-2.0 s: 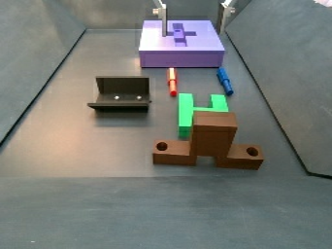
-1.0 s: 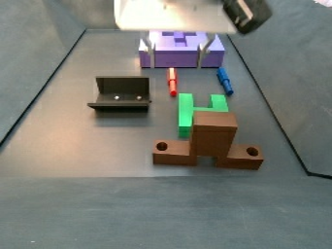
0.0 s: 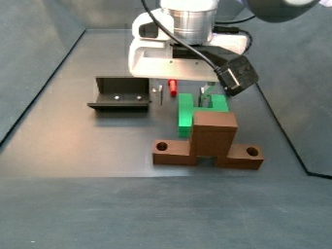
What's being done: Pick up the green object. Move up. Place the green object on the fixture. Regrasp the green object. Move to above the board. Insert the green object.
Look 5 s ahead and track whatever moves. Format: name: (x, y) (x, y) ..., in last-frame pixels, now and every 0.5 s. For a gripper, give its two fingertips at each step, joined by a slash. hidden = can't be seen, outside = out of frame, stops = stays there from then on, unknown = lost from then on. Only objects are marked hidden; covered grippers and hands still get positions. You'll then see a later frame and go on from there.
green U-shaped block: (204, 115) (202, 116) (201, 116) (201, 117) (200, 115) (200, 102) (184, 101) (166, 95) (143, 76) (130, 66) (123, 51)
gripper: (160, 102)/(197, 105) (167, 105)/(190, 107) (171, 105)/(188, 107) (172, 107)/(189, 108) (170, 110)/(186, 110) (170, 91)/(188, 92) (162, 87)/(181, 89) (139, 81)/(157, 84) (116, 57)/(136, 61) (103, 45)/(122, 49) (95, 32)/(115, 34)

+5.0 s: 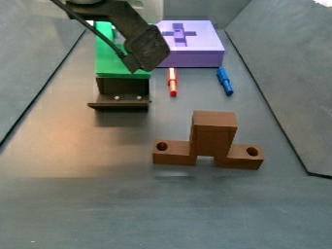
green U-shaped block: (123, 51) (123, 62) (122, 73) (121, 80) stops
gripper: (95, 32)/(115, 34) (90, 47)/(109, 49) (97, 59)/(114, 60) (96, 66)/(112, 66) (85, 66)/(122, 67) (66, 39)/(107, 45) (60, 33)/(99, 34) (56, 38)/(96, 35) (58, 43)/(100, 40) (71, 52)/(113, 52) (76, 58)/(116, 58)

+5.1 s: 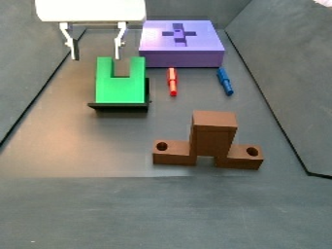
green U-shaped block: (120, 81) (120, 81) (120, 81) (122, 81) (121, 79) (121, 78) (118, 74) (108, 45) (96, 1) hidden hidden
gripper: (76, 59)/(115, 59) (80, 63)/(118, 63) (80, 69)/(118, 68) (86, 74)/(123, 73) (97, 73)/(114, 72) (95, 72)/(112, 71) (93, 72)/(111, 71) (77, 30)/(97, 30) outside outside outside

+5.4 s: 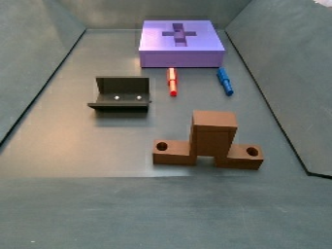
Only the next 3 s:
green U-shaped block: hidden hidden hidden (177, 3) (176, 9) (183, 16) (183, 18)
gripper: outside outside outside outside outside (162, 6)/(175, 8) (163, 9)/(176, 11)

